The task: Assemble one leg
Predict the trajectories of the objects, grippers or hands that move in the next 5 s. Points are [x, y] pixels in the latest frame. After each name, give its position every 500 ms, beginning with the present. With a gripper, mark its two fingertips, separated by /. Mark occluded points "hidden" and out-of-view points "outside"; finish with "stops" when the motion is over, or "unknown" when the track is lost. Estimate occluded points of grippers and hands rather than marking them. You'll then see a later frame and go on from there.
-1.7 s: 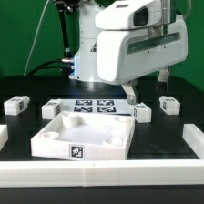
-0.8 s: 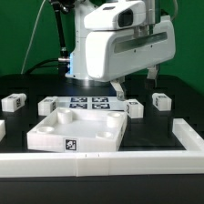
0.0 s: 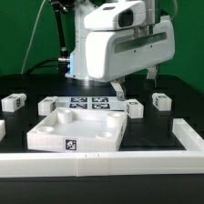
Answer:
white square tabletop: [80, 129] [80, 129] [80, 129] [80, 129] [80, 129] [78, 130] [75, 130] [76, 132] [81, 134] [87, 135] [112, 138]
gripper: [126, 99]/[147, 89] [117, 107]/[128, 95] [117, 110]/[127, 99] [100, 115]/[109, 104] [88, 123]/[98, 111] [91, 121]/[96, 115] [93, 119]/[94, 118] [92, 119]/[94, 118] [90, 118]/[90, 117] [93, 119]/[93, 118] [109, 123]/[108, 121]

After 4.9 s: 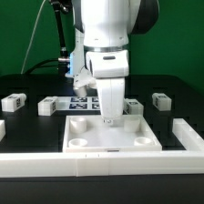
white square tabletop: [109, 138] [125, 138] [138, 139] [143, 139] stops
gripper: [109, 123]/[109, 121] [115, 123]/[115, 122] [138, 124]/[138, 123] [139, 125]/[138, 122] [140, 130]/[136, 118] [141, 126]/[137, 114] [147, 96]/[145, 88] [141, 97]/[153, 89] [146, 96]/[170, 91] [147, 96]/[174, 92] [153, 94]/[178, 90]

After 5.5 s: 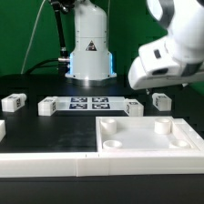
white table leg with tags: [162, 102] [162, 102] [162, 102] [160, 102] [160, 97] [162, 79] [162, 77] [154, 81] [150, 81] [167, 84] [167, 86]
gripper: [153, 92]/[177, 88] [153, 100]/[176, 96] [146, 101]/[168, 98] [153, 101]/[162, 99] [153, 100]/[162, 98] [156, 72]/[166, 71] [155, 81]/[165, 79] [146, 83]/[157, 80] [141, 82]/[152, 80] [157, 87]/[170, 84] [157, 89]/[169, 86]

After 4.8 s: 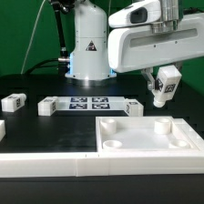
white table leg with tags: [167, 85] [166, 86] [173, 95] [174, 97] [181, 108] [184, 118] [183, 123] [182, 123] [181, 123] stops
gripper: [157, 88]/[169, 85] [156, 89]/[169, 86] [163, 100]/[177, 97] [163, 100]/[177, 98] [167, 107]/[182, 104] [173, 122]/[187, 118] [173, 126]/[187, 123] [170, 124]/[184, 122] [162, 126]/[192, 120] [161, 125]/[192, 120] [160, 108]/[193, 102]

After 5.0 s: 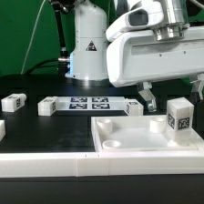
white table leg with tags: [180, 123] [180, 123] [183, 123] [184, 123] [181, 122] [178, 121] stops
gripper: [160, 108]/[193, 102] [164, 113]/[197, 103] [166, 113]/[198, 101] [174, 110]/[189, 104] [171, 108]/[190, 105] [171, 105]/[188, 106] [184, 105]/[197, 109] [181, 104]/outside [168, 110]/outside [167, 111]/outside [167, 110]/[200, 101]

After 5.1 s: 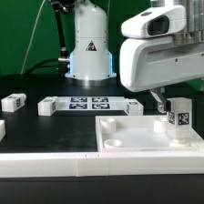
gripper: [167, 110]/[201, 101] [176, 108]/[191, 104] [174, 108]/[191, 105] [171, 108]/[189, 108] [172, 107]/[186, 110] [174, 107]/[184, 111] [166, 106]/[200, 109] [165, 108]/outside [163, 113]/[202, 107] [173, 111]/[192, 109] [171, 111]/[190, 111]

